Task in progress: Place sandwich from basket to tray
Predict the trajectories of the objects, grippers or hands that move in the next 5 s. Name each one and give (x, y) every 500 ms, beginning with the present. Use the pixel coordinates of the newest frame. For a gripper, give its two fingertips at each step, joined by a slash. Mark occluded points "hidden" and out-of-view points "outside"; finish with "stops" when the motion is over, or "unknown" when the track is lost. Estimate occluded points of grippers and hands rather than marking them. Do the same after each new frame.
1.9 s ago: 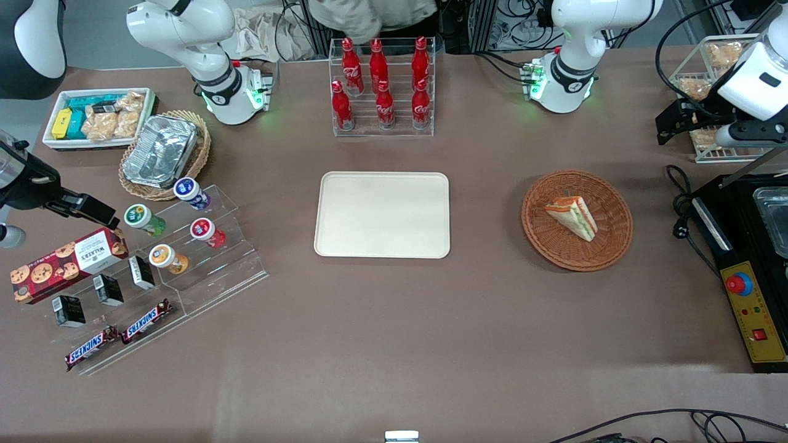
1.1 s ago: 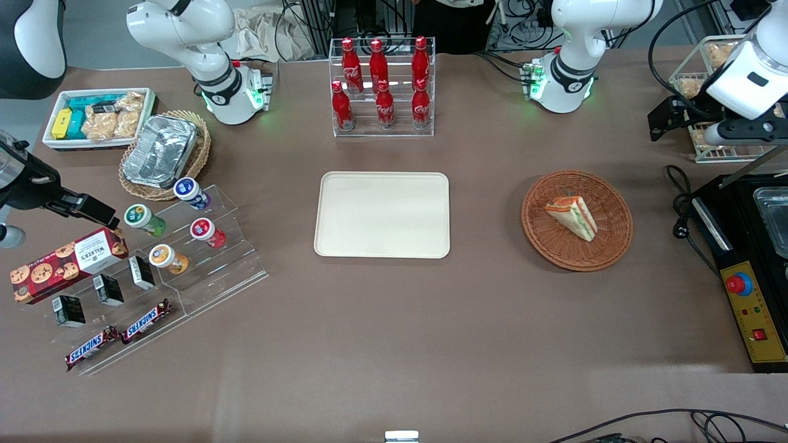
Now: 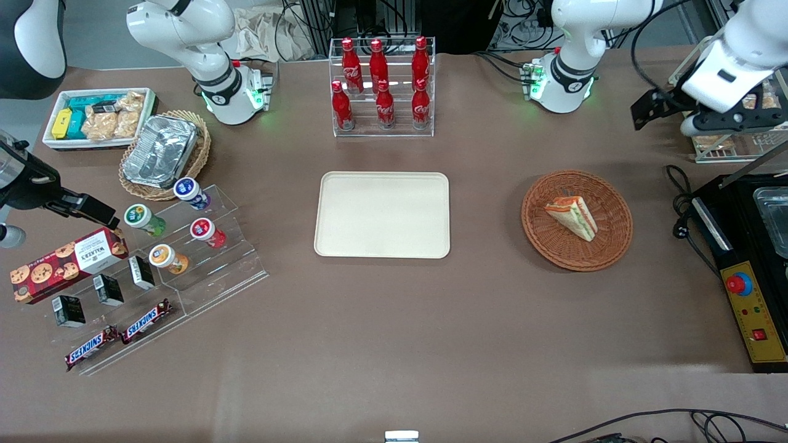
gripper: (636, 127)/(683, 123) (606, 159)/(641, 141) (591, 182)/(620, 163) (581, 211)/(605, 190) (575, 221)/(596, 198) (566, 224)/(586, 202) (566, 226)/(584, 204) (564, 226)/(582, 204) (562, 226)/(576, 207) (569, 217)/(575, 209) (579, 213)/(587, 204)

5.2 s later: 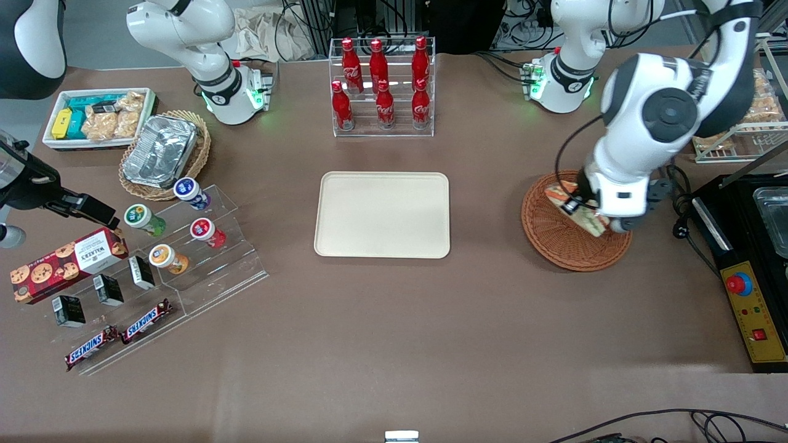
triangular sandwich: (576, 208) (543, 206) (519, 197) (483, 184) (456, 199) (445, 211) (434, 224) stops
gripper: (570, 208)/(579, 199) (531, 194)/(542, 189) (504, 183)/(515, 179) (471, 169)/(482, 167) (444, 182)/(455, 182) (419, 202)/(430, 202) (420, 209)/(430, 210) (426, 213)/(437, 214) (420, 210)/(449, 211) (450, 208)/(489, 201) (514, 222)/(557, 209)

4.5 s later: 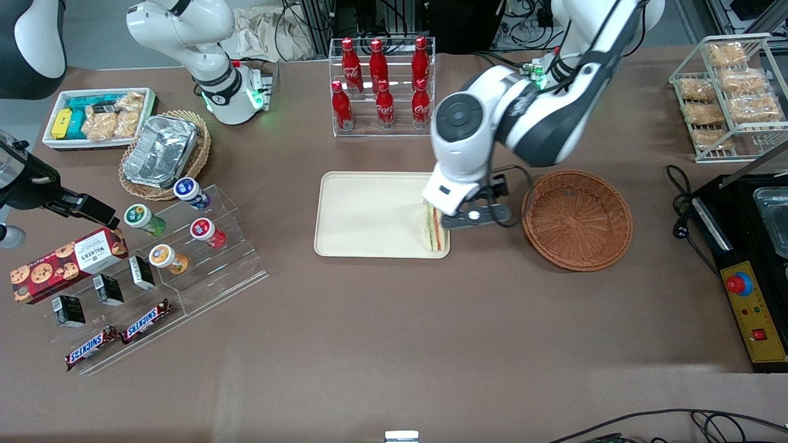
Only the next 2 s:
gripper: (452, 209)/(491, 201) (517, 222)/(561, 209) (597, 210)/(647, 201) (652, 164)/(703, 159) (654, 146)/(703, 143)

